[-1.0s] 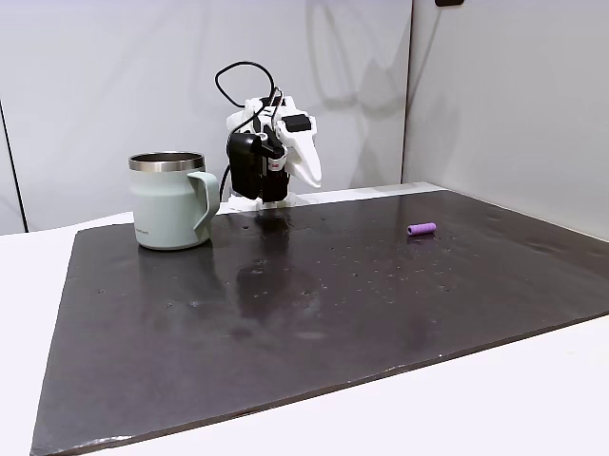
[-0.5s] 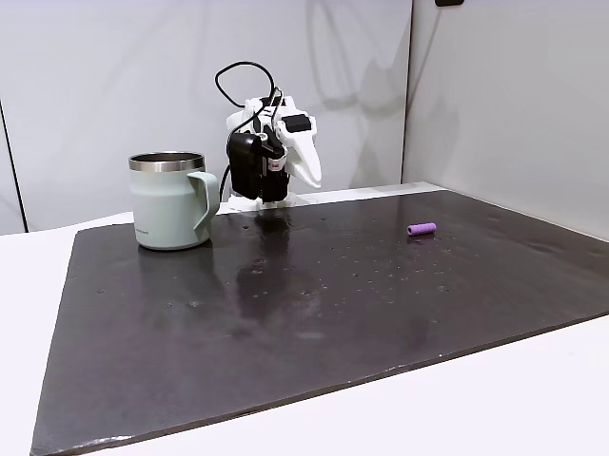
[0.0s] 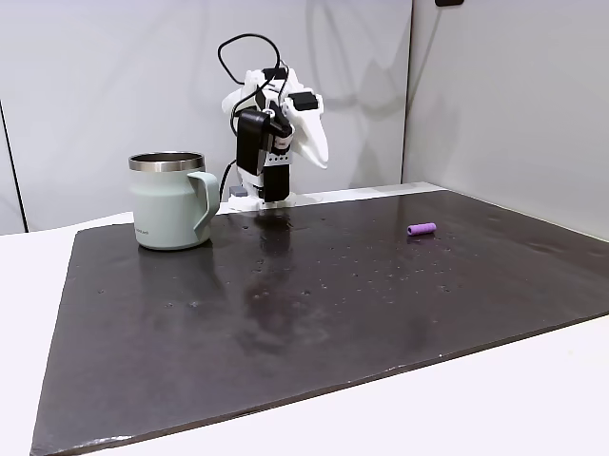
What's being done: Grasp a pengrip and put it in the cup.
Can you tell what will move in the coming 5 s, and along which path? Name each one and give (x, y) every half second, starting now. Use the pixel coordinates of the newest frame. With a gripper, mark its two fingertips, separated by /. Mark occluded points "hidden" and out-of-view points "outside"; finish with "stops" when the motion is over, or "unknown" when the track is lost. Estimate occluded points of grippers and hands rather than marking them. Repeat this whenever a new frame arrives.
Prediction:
purple pen grip: (422, 229) (422, 229) (422, 229) (422, 229) (422, 229) (422, 229) (416, 226) (422, 144) (393, 107) (295, 101) (202, 105)
white robot gripper: (325, 162)/(324, 168) (361, 169)/(353, 173) (397, 177)/(382, 178) (427, 189)/(405, 187) (429, 215)/(408, 208) (428, 241)/(410, 229) (413, 230)/(407, 226) (420, 148)/(411, 142) (390, 109)/(383, 106) (290, 102)/(285, 99) (193, 105)/(195, 102)

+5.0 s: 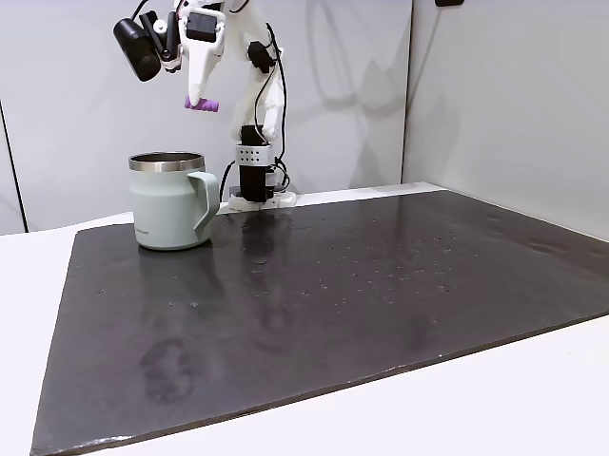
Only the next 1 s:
purple pen grip: (202, 105) (173, 119) hidden
white robot gripper: (193, 105)/(195, 102) (166, 120)/(168, 117) (153, 107)/(166, 125)

